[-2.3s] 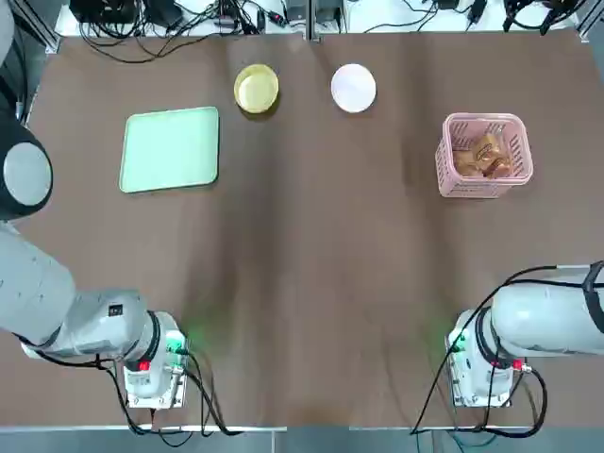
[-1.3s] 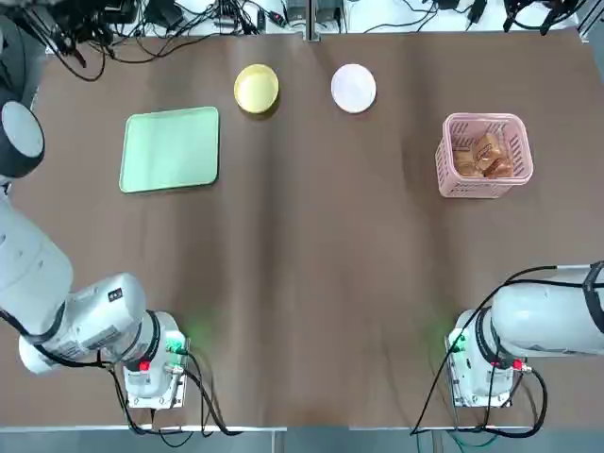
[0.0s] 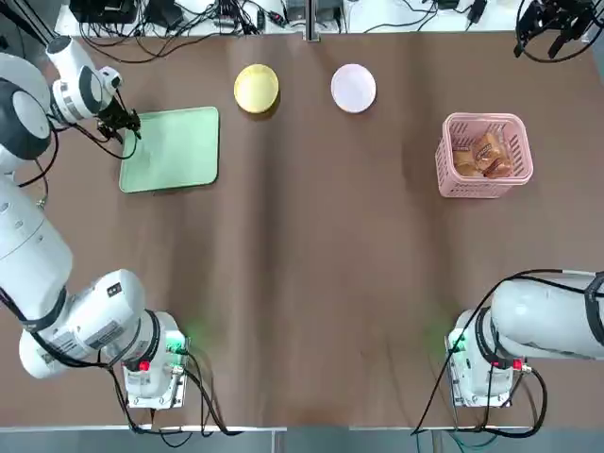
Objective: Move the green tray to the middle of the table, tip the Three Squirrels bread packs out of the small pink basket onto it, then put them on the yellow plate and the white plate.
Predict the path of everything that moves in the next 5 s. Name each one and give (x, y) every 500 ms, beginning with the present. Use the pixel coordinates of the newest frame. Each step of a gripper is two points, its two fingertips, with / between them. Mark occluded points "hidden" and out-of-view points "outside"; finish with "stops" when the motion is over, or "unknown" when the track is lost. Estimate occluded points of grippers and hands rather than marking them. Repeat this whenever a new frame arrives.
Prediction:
right gripper: (517, 56)/(551, 58) (516, 56)/(550, 58) (516, 51)/(551, 53) (516, 42)/(551, 42) (514, 42)/(548, 42) (514, 39)/(549, 39) (516, 39)/(552, 39) (517, 39)/(553, 39) (517, 35)/(553, 35) stops

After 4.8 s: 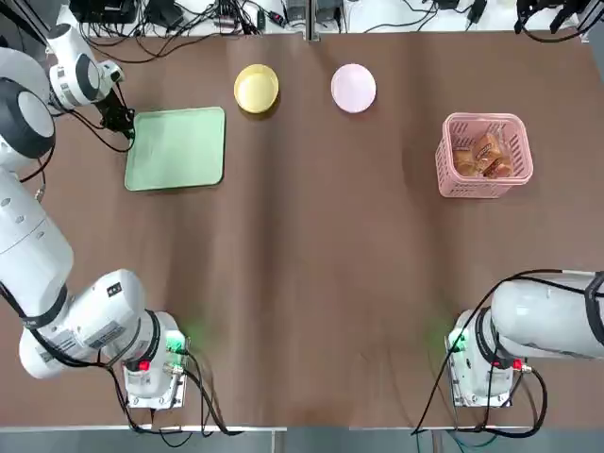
green tray: (176, 148) (176, 148) (176, 148) (177, 147) (198, 163) (218, 178) (238, 193) (266, 194) (294, 194) (306, 194) (306, 194)
left gripper: (128, 139)/(134, 135) (130, 141)/(135, 137) (132, 143)/(136, 139) (132, 143)/(136, 139) (154, 151)/(158, 147) (175, 160)/(179, 156) (196, 169)/(201, 164) (223, 171)/(229, 165) (249, 173)/(256, 167) (232, 134)/(242, 129) (186, 67)/(200, 67)
right gripper: (517, 33)/(553, 33) (517, 33)/(553, 33) (517, 34)/(553, 33) (517, 34)/(553, 33) (517, 34)/(553, 33) (517, 35)/(552, 34) (517, 35)/(552, 34) (509, 48)/(543, 47) (501, 61)/(533, 61) (485, 85)/(515, 84) (463, 116)/(490, 115)

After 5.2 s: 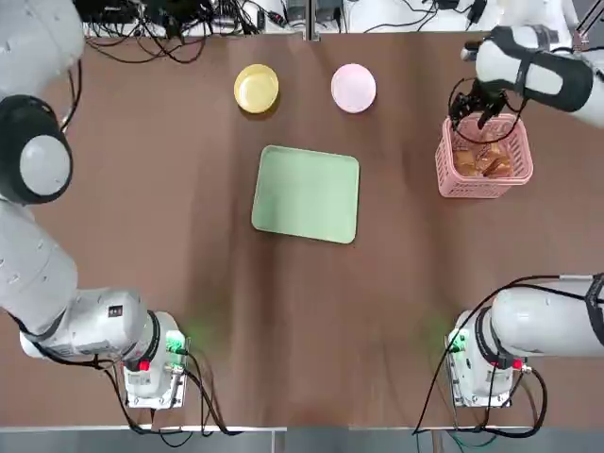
pink basket: (484, 155) (484, 155) (484, 155) (484, 155) (484, 155) (484, 154) (481, 139) (468, 105) (426, 100) (370, 104) (331, 120)
orange bread pack: (487, 150) (487, 150) (487, 150) (487, 150) (487, 150) (486, 150) (484, 133) (473, 98) (434, 95) (380, 100) (343, 119)
orange bread pack: (498, 167) (498, 167) (498, 167) (498, 167) (498, 167) (498, 167) (496, 149) (486, 116) (441, 114) (385, 123) (346, 144)
orange bread pack: (465, 163) (465, 163) (465, 163) (465, 163) (465, 163) (466, 163) (466, 145) (460, 109) (423, 102) (371, 106) (333, 123)
left gripper: (168, 41)/(183, 42) (119, 33)/(146, 31) (111, 31)/(141, 29) (97, 29)/(126, 27) outside outside outside outside outside outside outside
right gripper: (454, 128)/(480, 127) (444, 133)/(469, 132) (438, 150)/(460, 149) (438, 160)/(456, 156) (440, 164)/(451, 160) (441, 163)/(449, 160) (440, 145)/(446, 143) (430, 105)/(436, 103) (396, 91)/(402, 89) (346, 90)/(352, 88) (308, 104)/(313, 103)

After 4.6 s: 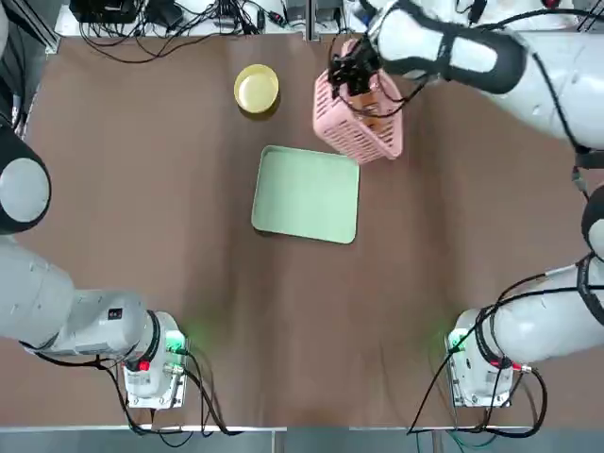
pink basket: (359, 105) (324, 124) (299, 139) (291, 148) (277, 154) (267, 151) (263, 148) (262, 148) (267, 152) (275, 153) (284, 153)
orange bread pack: (368, 102) (336, 124) (312, 141) (306, 152) (294, 161) (286, 163) (297, 170) (307, 176) (311, 176) (318, 180) (325, 186)
orange bread pack: (374, 126) (339, 148) (314, 165) (306, 172) (294, 178) hidden hidden (289, 177) (293, 180) (301, 183) hidden
orange bread pack: (360, 108) (327, 127) (303, 142) hidden hidden hidden hidden (288, 161) (293, 165) (299, 168) (306, 169)
right gripper: (335, 91)/(341, 89) (301, 107)/(306, 107) (277, 119)/(281, 121) (270, 122)/(275, 124) (263, 123)/(267, 127) (258, 125)/(261, 130) (258, 127)/(260, 132) (259, 130)/(261, 135) (266, 135)/(268, 140) (277, 137)/(277, 142) (286, 138)/(287, 143)

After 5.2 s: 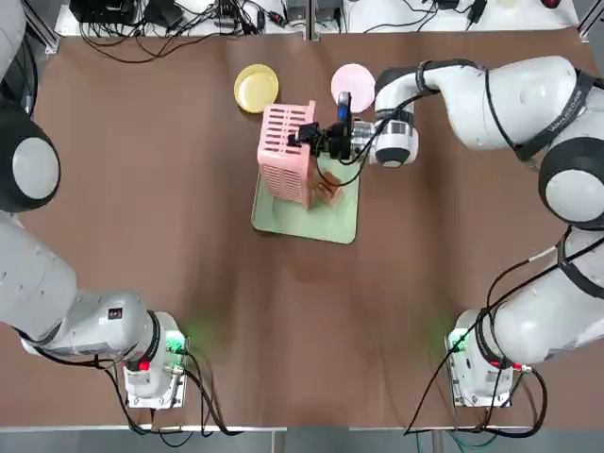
pink basket: (287, 153) (291, 152) (296, 151) (300, 149) (296, 142) (287, 139) (277, 136) (270, 125) (264, 114) (259, 107) (257, 100)
right gripper: (288, 139)/(289, 143) (293, 139)/(293, 143) (299, 140)/(300, 144) (305, 140)/(305, 145) (303, 136)/(303, 141) (295, 133)/(295, 138) (287, 130)/(287, 135) (281, 121)/(280, 125) (275, 112)/(274, 116) (270, 103)/(268, 108) (265, 94)/(263, 99)

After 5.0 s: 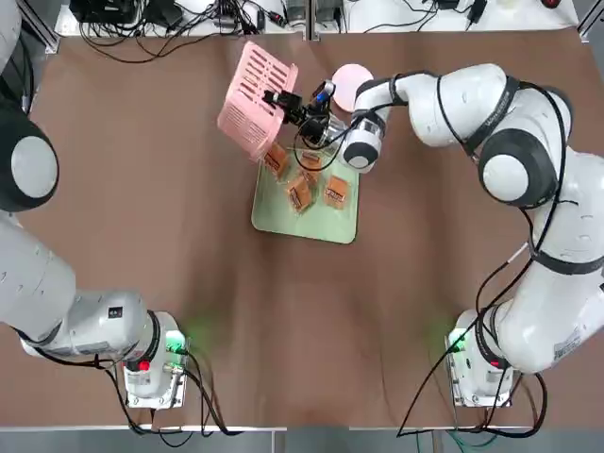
pink basket: (257, 100) (264, 72) (288, 73) (317, 76) (348, 80) (390, 97) (436, 118) (468, 136) (475, 152) (478, 165) (478, 168)
orange bread pack: (275, 160) (275, 160) (275, 160) (275, 160) (275, 160) (276, 161) (277, 162) (279, 165) (283, 167) stops
left gripper: outside outside (218, 67)/(247, 67) (231, 87)/(260, 87) (247, 111)/(275, 113) (260, 144)/(287, 141) (273, 179)/(298, 170) (282, 198)/(306, 185) (286, 192)/(310, 179) (290, 190)/(314, 177) (293, 194)/(316, 181)
right gripper: (265, 94)/(263, 99) (268, 53)/(267, 58) (288, 52)/(288, 57) (314, 58)/(315, 62) (341, 65)/(344, 69) (375, 87)/(379, 89) (411, 113)/(416, 113) (436, 136)/(441, 134) (439, 150)/(445, 148) (438, 159)/(444, 157) (438, 162)/(444, 160)

